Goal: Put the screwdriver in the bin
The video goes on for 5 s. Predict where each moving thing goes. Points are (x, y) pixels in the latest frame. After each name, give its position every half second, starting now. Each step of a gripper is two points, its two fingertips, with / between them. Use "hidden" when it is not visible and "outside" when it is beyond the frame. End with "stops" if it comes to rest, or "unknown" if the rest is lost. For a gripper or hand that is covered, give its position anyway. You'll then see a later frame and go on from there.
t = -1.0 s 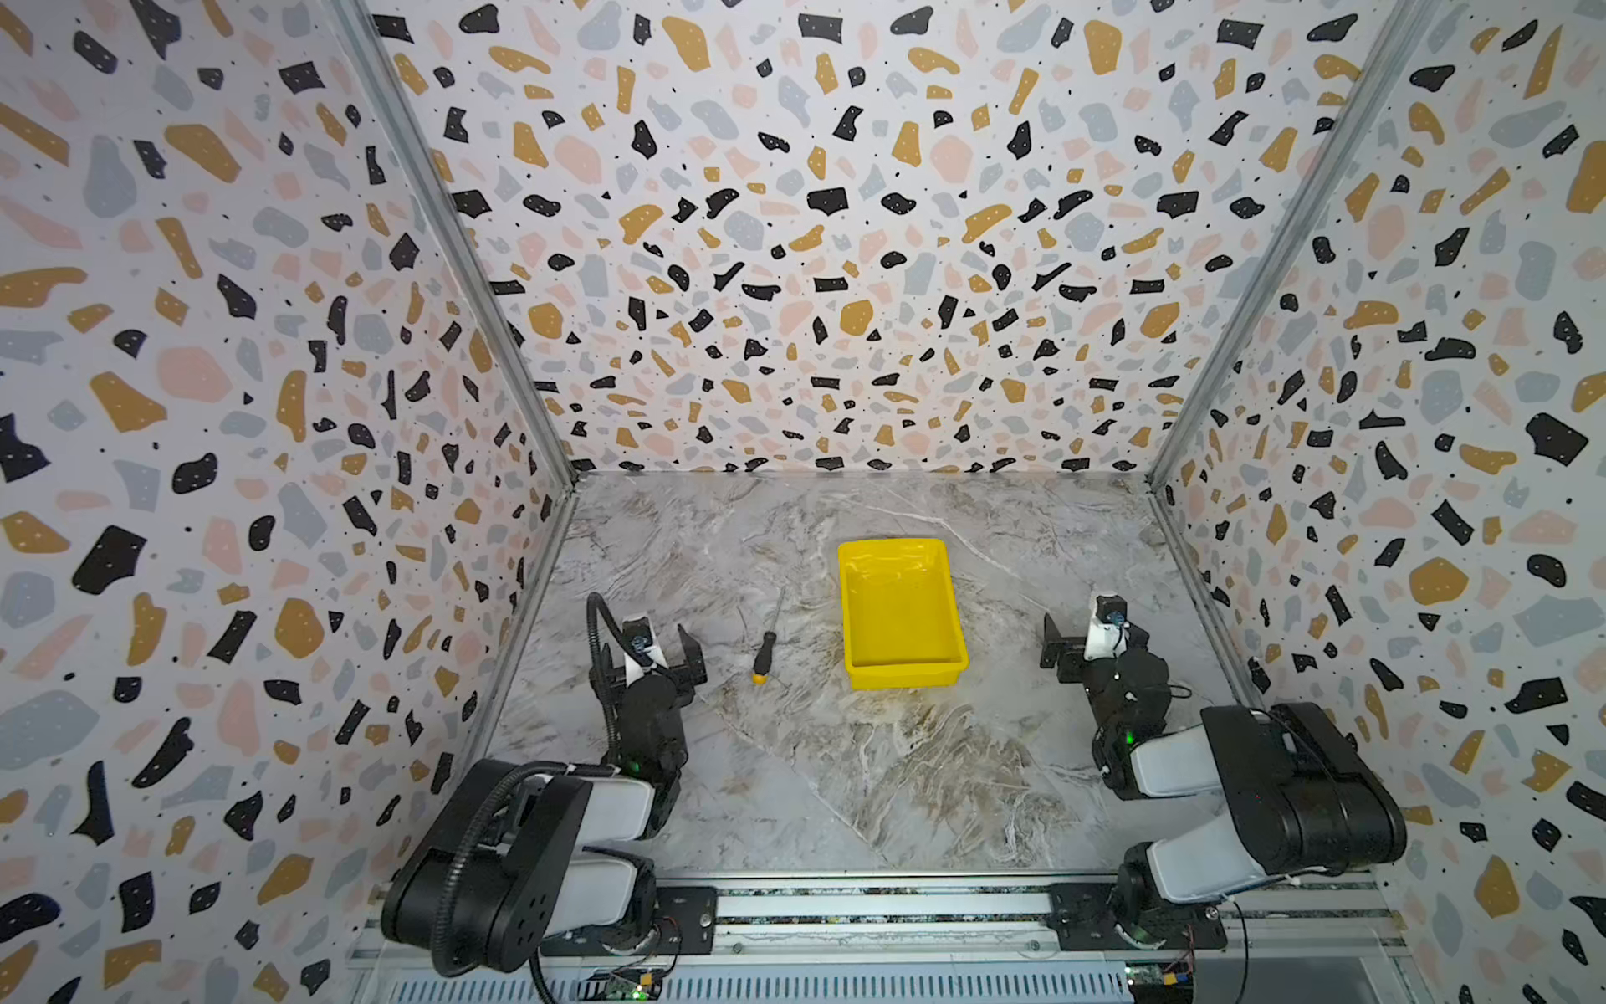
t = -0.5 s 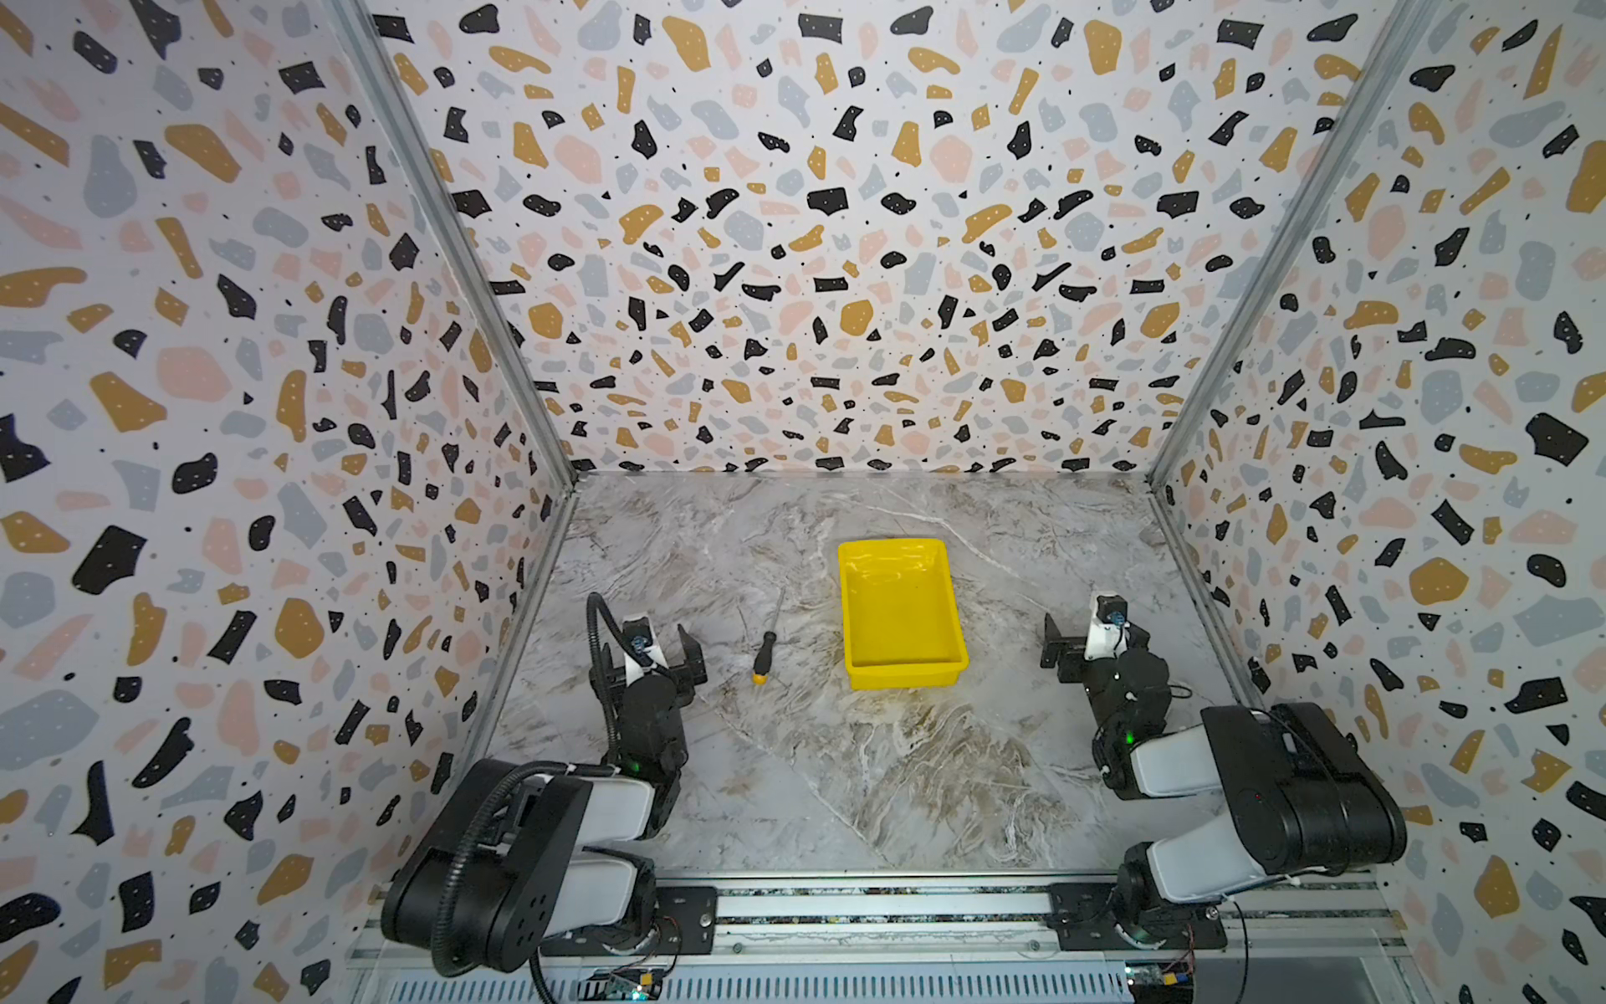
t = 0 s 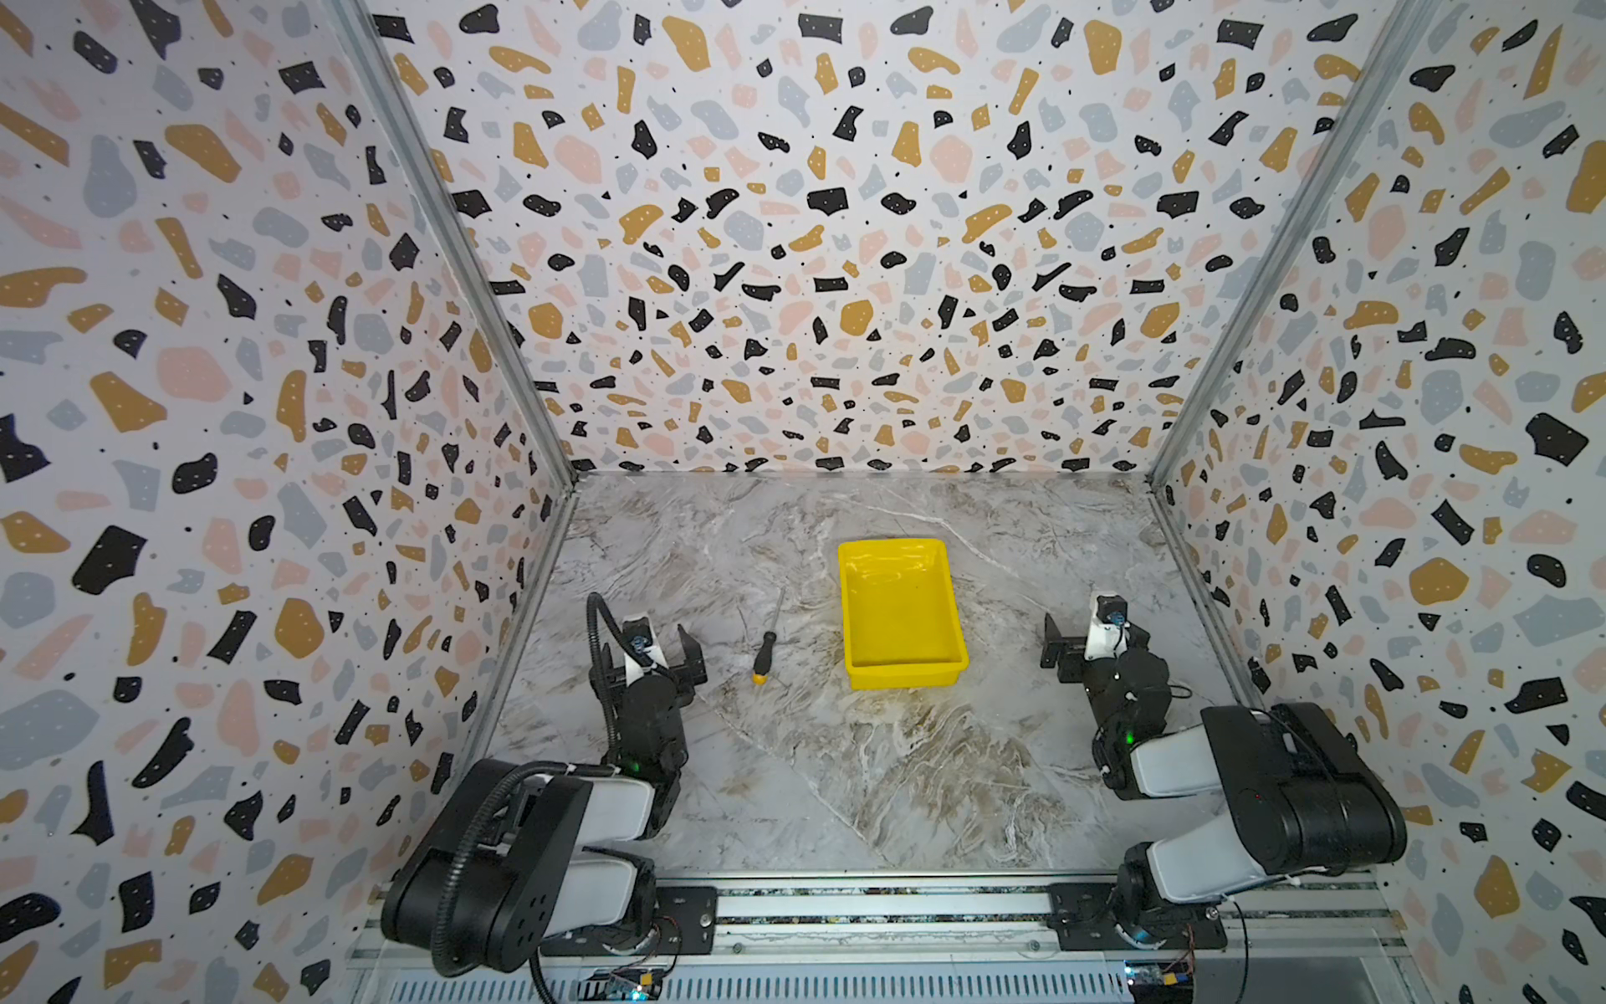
black and yellow screwdriver: (765, 645) (765, 645) (765, 645) (765, 645) (765, 645) (765, 645) (765, 645) (765, 645) (829, 603) (878, 607) (893, 614)
left gripper: (610, 635)/(683, 625) (610, 635)/(683, 625) (610, 579)/(690, 564) (657, 622)/(711, 625) (724, 632)/(769, 640) (744, 644)/(775, 652) (755, 648)/(773, 653) (755, 648)/(771, 653) (819, 615)/(836, 620) (870, 619)/(888, 624) (885, 625)/(903, 630)
right gripper: (1046, 612)/(1119, 615) (1046, 612)/(1119, 615) (1063, 580)/(1140, 592) (1043, 657)/(1109, 665) stops

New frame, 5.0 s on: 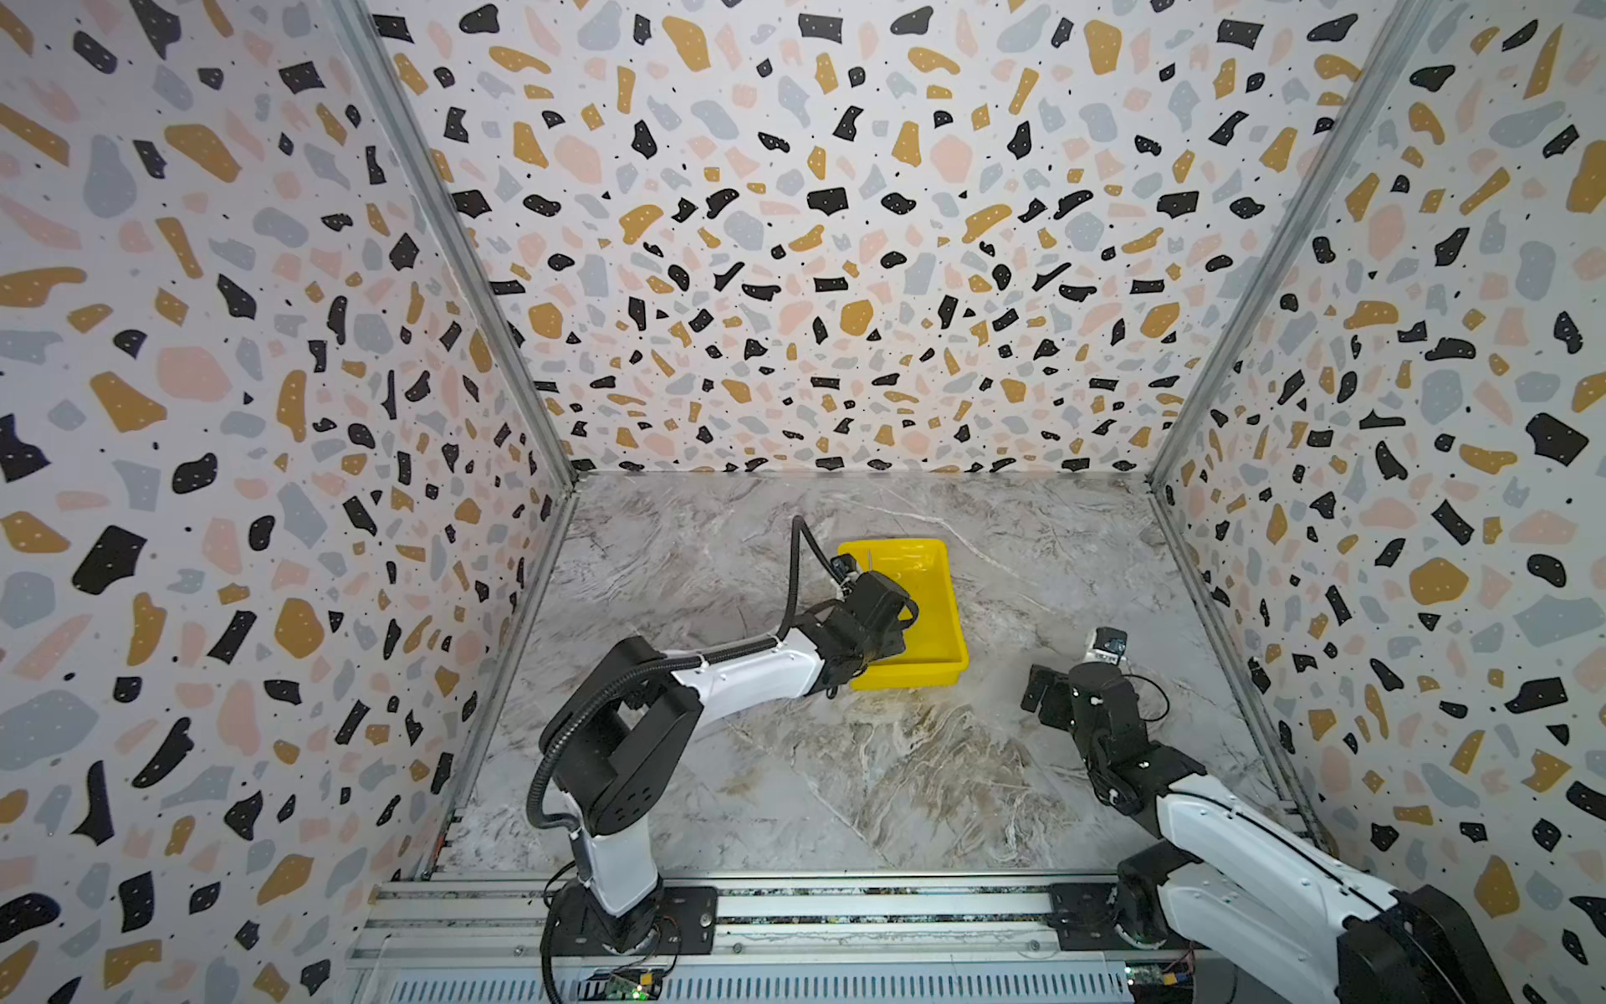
left gripper: (886, 625)/(903, 630) (846, 616)/(891, 627) (741, 641)/(815, 641) (699, 691)/(774, 690) (693, 684)/(769, 680) (681, 671)/(759, 664) (651, 625)/(727, 624) (625, 625)/(701, 619) (613, 629)/(685, 619) stops
right gripper: (1034, 665)/(1099, 670) (1034, 665)/(1099, 670) (1034, 664)/(1099, 669) (1039, 640)/(1108, 646) (1052, 607)/(1128, 617) (1061, 614)/(1138, 624) (1055, 612)/(1130, 619) (1049, 622)/(1123, 624) (1048, 607)/(1122, 608) stops

